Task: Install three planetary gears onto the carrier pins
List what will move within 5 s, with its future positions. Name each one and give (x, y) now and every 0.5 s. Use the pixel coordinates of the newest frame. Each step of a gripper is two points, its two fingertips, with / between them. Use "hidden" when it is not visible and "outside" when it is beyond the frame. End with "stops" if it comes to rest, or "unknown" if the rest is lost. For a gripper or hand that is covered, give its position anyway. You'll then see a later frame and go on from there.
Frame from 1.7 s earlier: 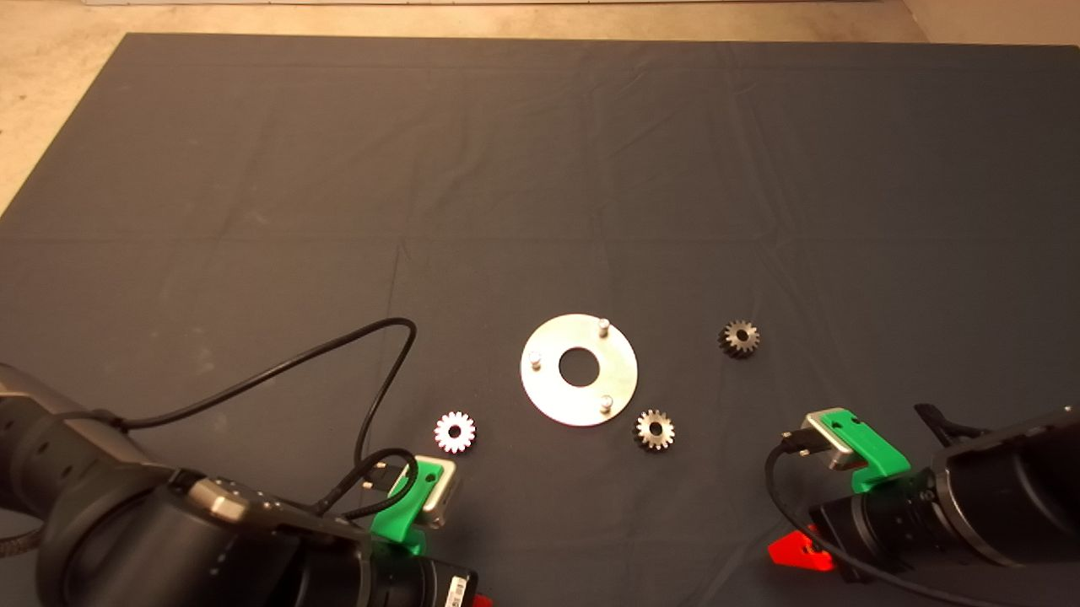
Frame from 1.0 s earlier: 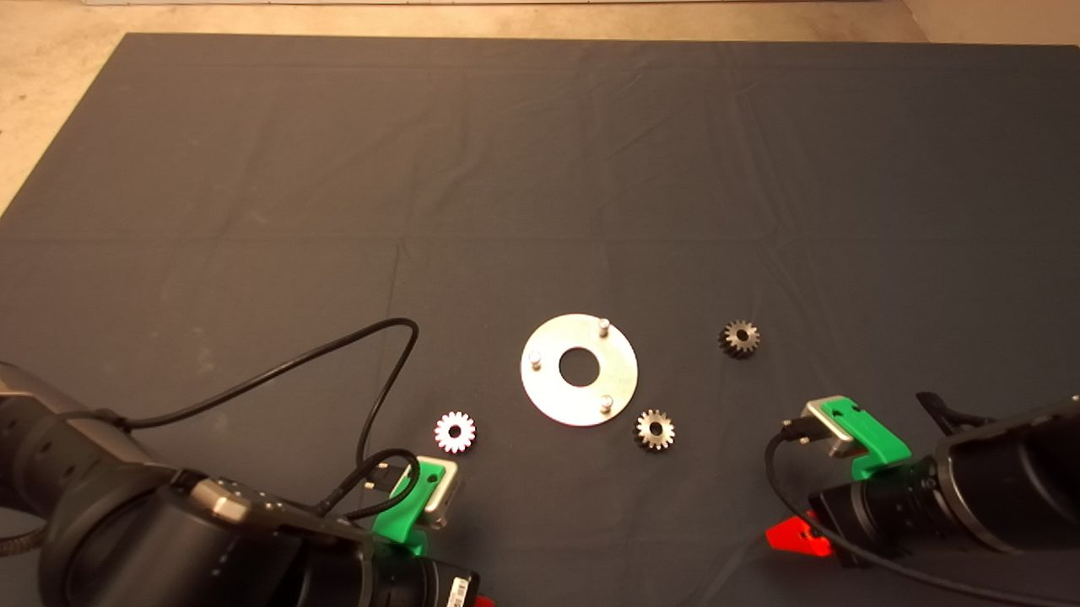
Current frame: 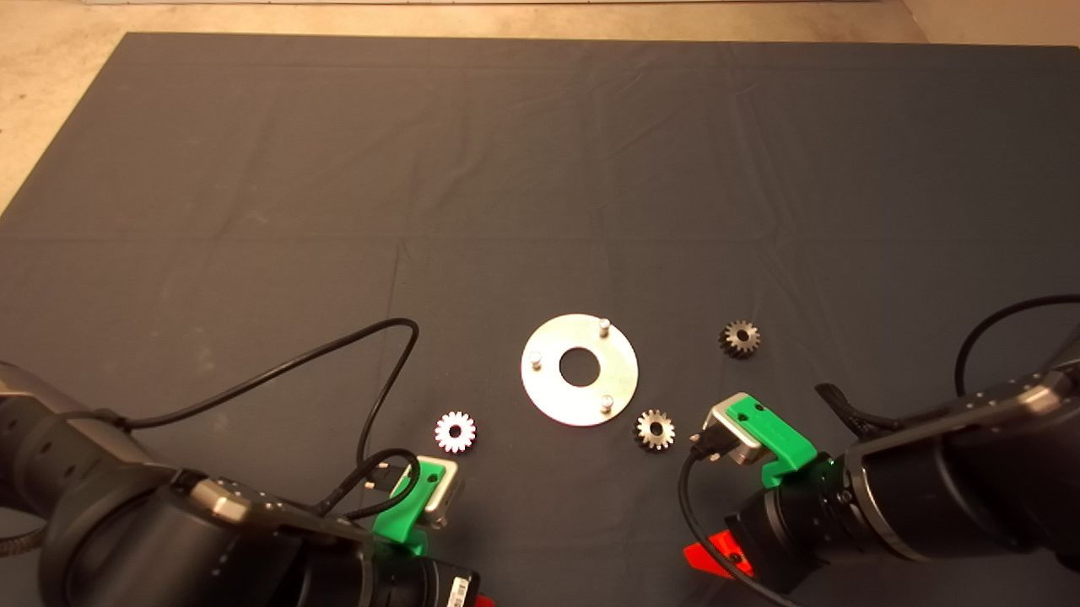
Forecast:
robot's left gripper: (425, 595)/outside (425, 595)/outside (423, 594)/outside (420, 593)/(474, 605) (412, 591)/(467, 604) (407, 589)/(462, 601) (403, 588)/(458, 599) (402, 588)/(457, 599) (398, 587)/(452, 597) stops
robot's right gripper: (698, 552)/(758, 511) (675, 528)/(735, 489) (661, 489)/(719, 454) (658, 466)/(714, 431) (634, 444)/(688, 410) (631, 444)/(683, 409) (630, 458)/(680, 420) (632, 454)/(677, 418) (635, 451)/(675, 419) (639, 450)/(672, 423) (642, 443)/(667, 423)

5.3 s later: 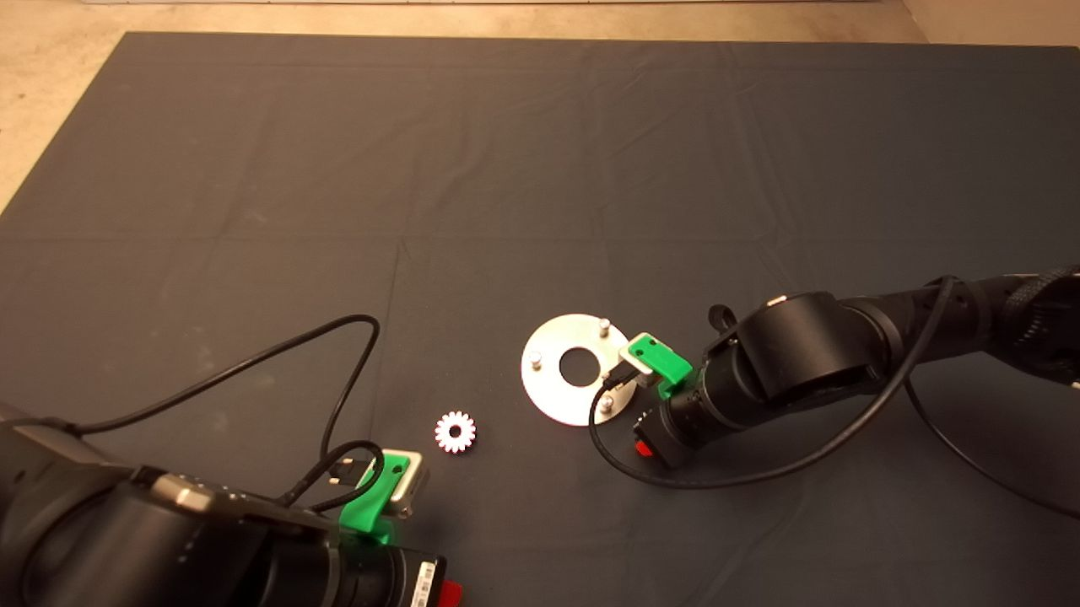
small metal gear: (655, 430) (655, 430) (655, 430) (654, 431) (651, 429) (648, 415) (638, 408) (624, 405) (615, 400) stops
robot's right gripper: (642, 442)/(666, 423) (643, 441)/(665, 423) (643, 441)/(664, 424) (643, 442)/(663, 425) (642, 448)/(661, 431) (644, 423)/(663, 406) (642, 414)/(660, 395) (615, 423)/(632, 402) (604, 415)/(622, 395) (604, 404)/(622, 385) (603, 399)/(622, 381)

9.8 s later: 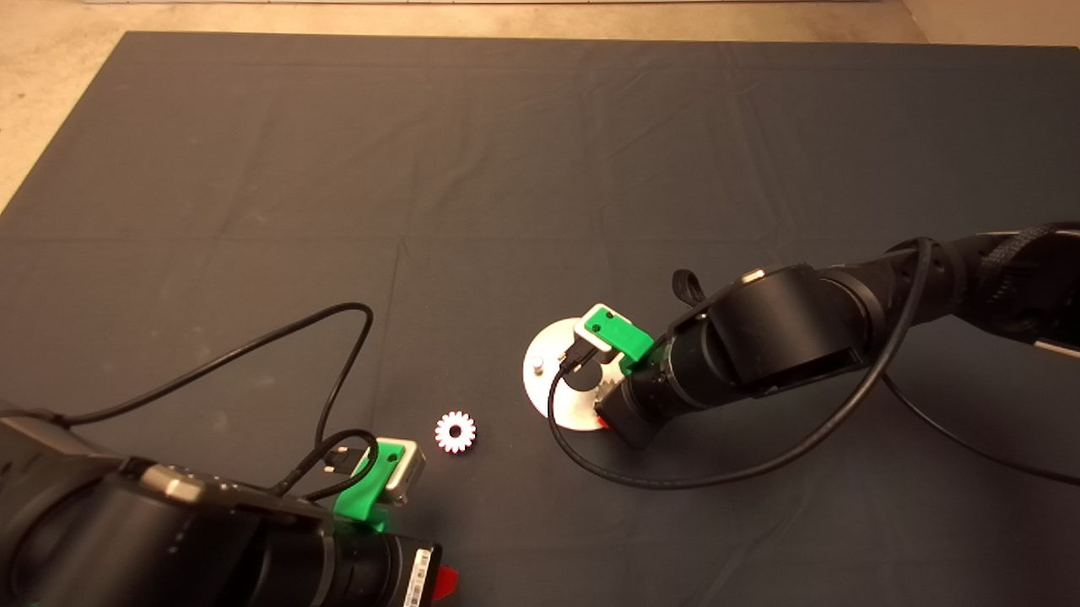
robot's right gripper: (606, 414)/(623, 396) (606, 417)/(623, 398) (607, 422)/(624, 403) (607, 423)/(624, 404) (607, 423)/(625, 403) (605, 424)/(627, 401) (603, 427)/(629, 398) (605, 431)/(638, 394) (606, 438)/(640, 396) (712, 386)/(751, 351) (775, 383)/(817, 353)

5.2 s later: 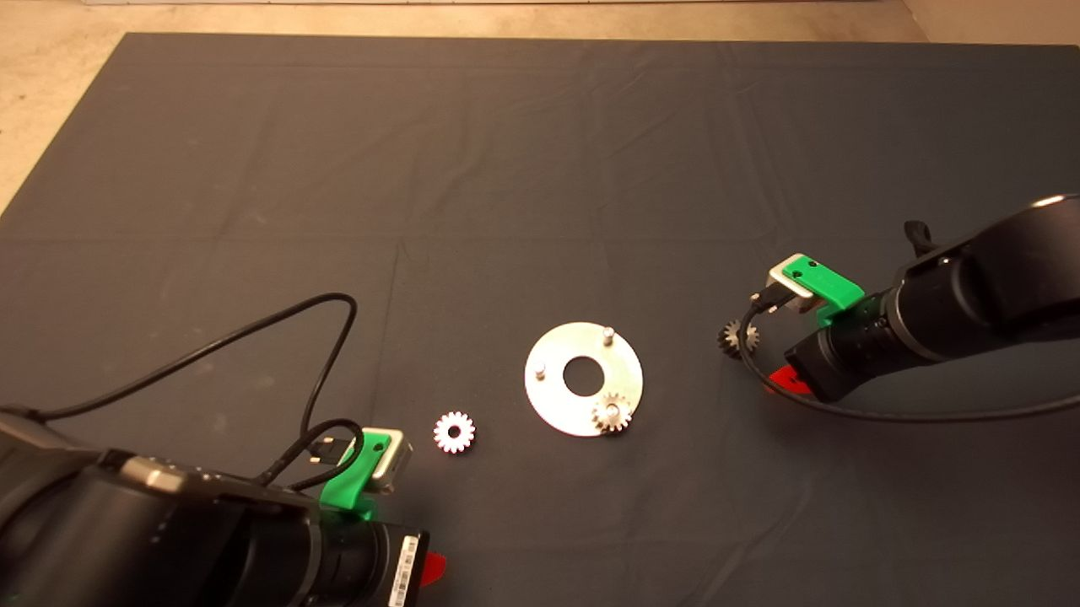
robot's right gripper: (772, 381)/(815, 354) (762, 361)/(805, 339) (755, 356)/(798, 334) (740, 356)/(782, 333) (726, 361)/(766, 339) (722, 364)/(763, 344) (725, 357)/(765, 338) (718, 355)/(756, 337) (723, 351)/(754, 338) stops

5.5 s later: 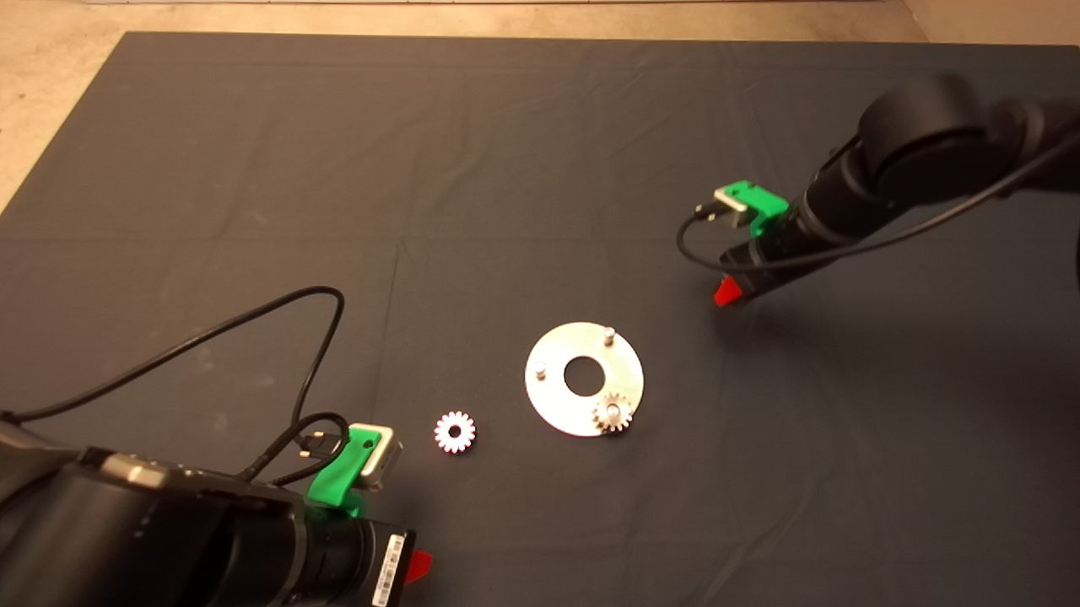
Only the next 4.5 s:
robot's left gripper: (365, 553)/(418, 563) (364, 549)/(417, 562) (373, 547)/(425, 562) (389, 541)/(441, 558) stops
robot's right gripper: (723, 296)/(747, 286) (652, 322)/(674, 310) (658, 345)/(679, 330) (651, 381)/(672, 363) (622, 374)/(643, 356) (598, 344)/(620, 327) (599, 329)/(621, 313) (599, 333)/(621, 318) stops

